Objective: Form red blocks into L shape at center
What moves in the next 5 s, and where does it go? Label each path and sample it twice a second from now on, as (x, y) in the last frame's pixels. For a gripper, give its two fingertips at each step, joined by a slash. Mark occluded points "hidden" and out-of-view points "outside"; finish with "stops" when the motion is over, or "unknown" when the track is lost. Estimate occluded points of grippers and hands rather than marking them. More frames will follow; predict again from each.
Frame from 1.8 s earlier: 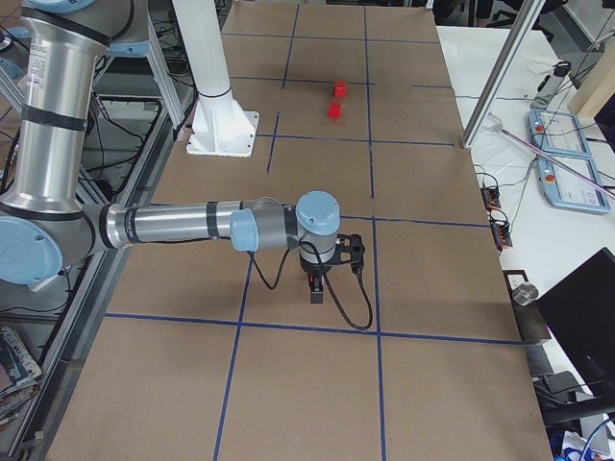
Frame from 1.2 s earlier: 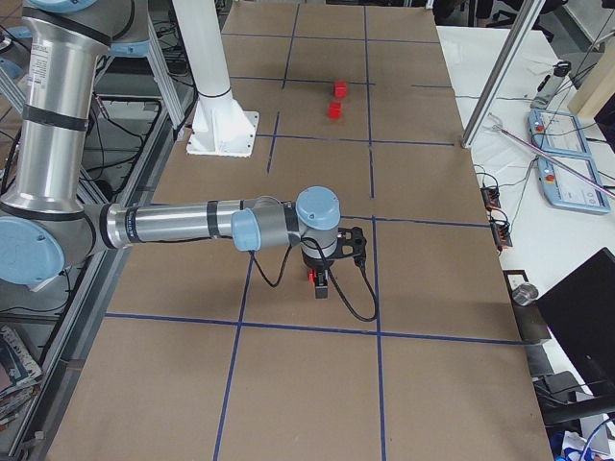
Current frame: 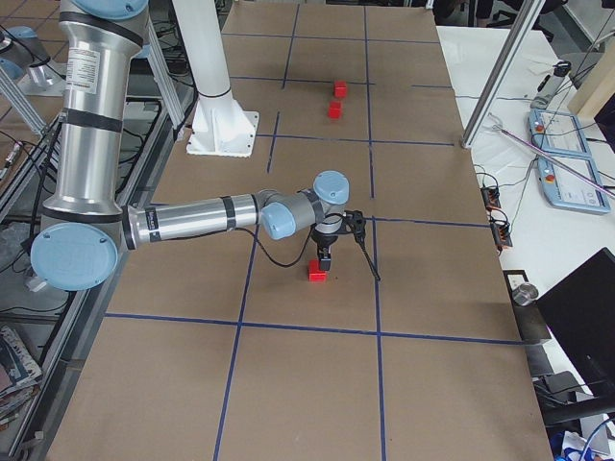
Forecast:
red block: (317, 271) (317, 271) (317, 271) (317, 270) (320, 242) (323, 214) (326, 186) (326, 163) (326, 141) (324, 134) (323, 134)
robot's right gripper: (319, 242)/(321, 268) (317, 241)/(320, 265) (320, 246)/(323, 270) (317, 253)/(320, 277) (313, 261)/(315, 282) (320, 250)/(322, 263) (325, 183)/(326, 196) (322, 143)/(321, 154) (326, 131)/(323, 141) (323, 129)/(320, 138) (322, 129)/(319, 138)

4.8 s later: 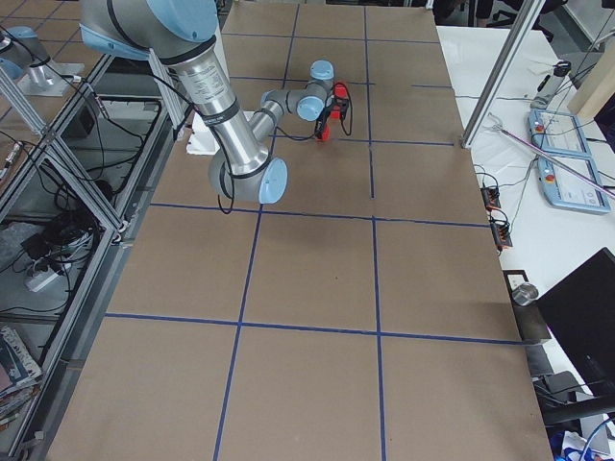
robot's left gripper: outside outside outside (346, 2)/(342, 8) (342, 38)/(339, 43) (336, 75)/(332, 82) (335, 92)/(330, 102) (337, 96)/(333, 108) (336, 101)/(332, 111) (338, 107)/(336, 114) (342, 117)/(341, 124)
robot's right gripper: (322, 128)/(319, 138) (322, 127)/(319, 139) (325, 117)/(321, 134) (333, 104)/(329, 123) (331, 108)/(328, 129) (327, 114)/(323, 135) (325, 131)/(320, 152) (324, 142)/(319, 163) stops

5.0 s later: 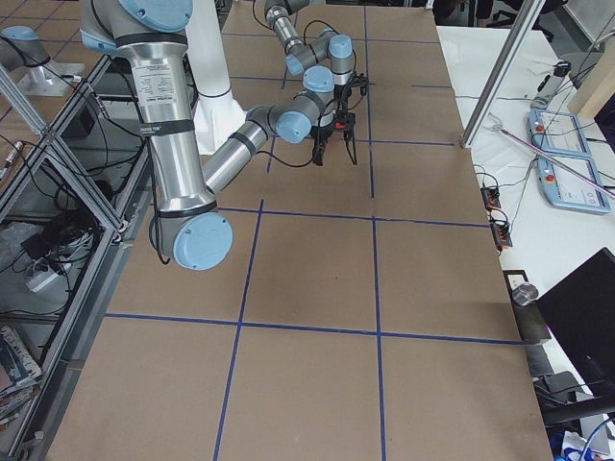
red block: (338, 121) (337, 126) (335, 131) (333, 135) stops
robot's left gripper: (342, 116)/(341, 123) (338, 125)/(337, 133) (335, 128)/(334, 136) (334, 129)/(333, 137) (333, 129)/(333, 136) (333, 128)/(333, 136) (334, 123)/(333, 136) (339, 108)/(338, 120) (343, 84)/(344, 96) (342, 73)/(346, 84) (340, 73)/(345, 85)

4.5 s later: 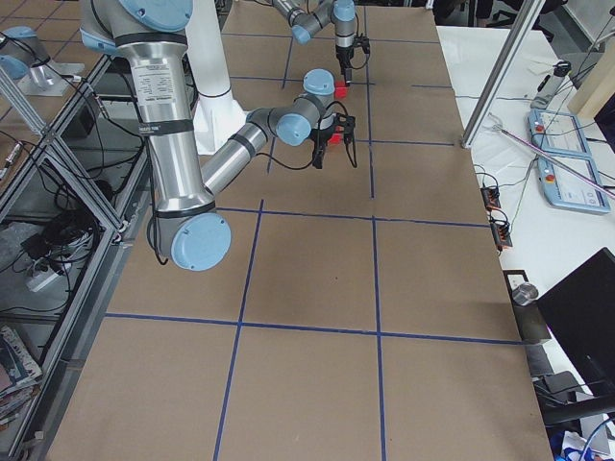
red block: (340, 89) (340, 89) (340, 89) (340, 89) (340, 89) (340, 89) (340, 90) (339, 92) (339, 96) (337, 103) (335, 111)
robot's left gripper: (342, 73)/(346, 84) (340, 73)/(345, 85) (340, 75)/(344, 87) (341, 79)/(345, 90) (339, 81)/(343, 92) (338, 82)/(341, 92) (340, 86)/(342, 92) (341, 86)/(347, 92) (333, 93)/(344, 97) (330, 102)/(342, 104) (328, 111)/(340, 111)

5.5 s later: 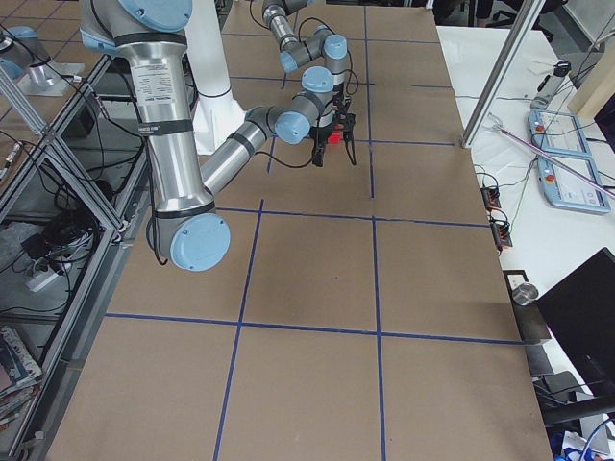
robot's left gripper: (325, 117)/(337, 117) (324, 120)/(336, 120) (325, 120)/(337, 120) (325, 121)/(337, 121) (325, 122)/(337, 122) (325, 123)/(337, 123) (325, 123)/(339, 123) (322, 121)/(343, 121) (324, 110)/(345, 111) (320, 79)/(338, 84) (323, 57)/(335, 66)
robot's right gripper: (324, 144)/(319, 165) (324, 145)/(319, 166) (324, 145)/(319, 166) (324, 145)/(319, 166) (324, 145)/(319, 166) (324, 145)/(319, 166) (323, 145)/(319, 166) (323, 145)/(319, 166) (324, 145)/(319, 166) (325, 152)/(321, 173) (338, 176)/(338, 199)

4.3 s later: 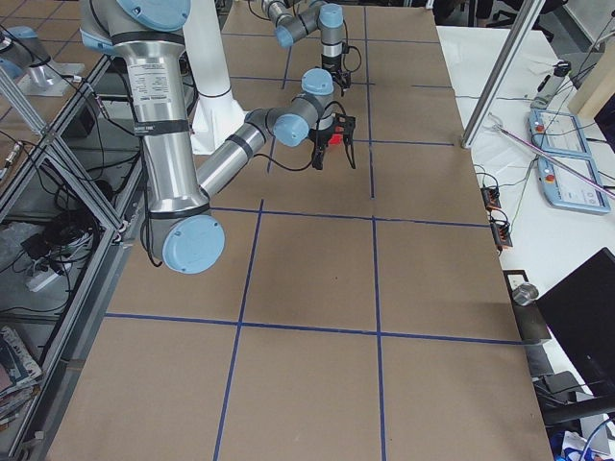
robot's left gripper: (321, 90)/(341, 94) (320, 66)/(335, 73) (331, 39)/(338, 50) (338, 8)/(339, 19) outside outside stops
robot's right gripper: (324, 147)/(319, 169) (332, 165)/(330, 187) (343, 203)/(345, 228) (329, 244)/(333, 273) (318, 270)/(320, 302) (314, 272)/(316, 305) (309, 276)/(310, 309) (310, 274)/(310, 308) (308, 279)/(307, 312) stops

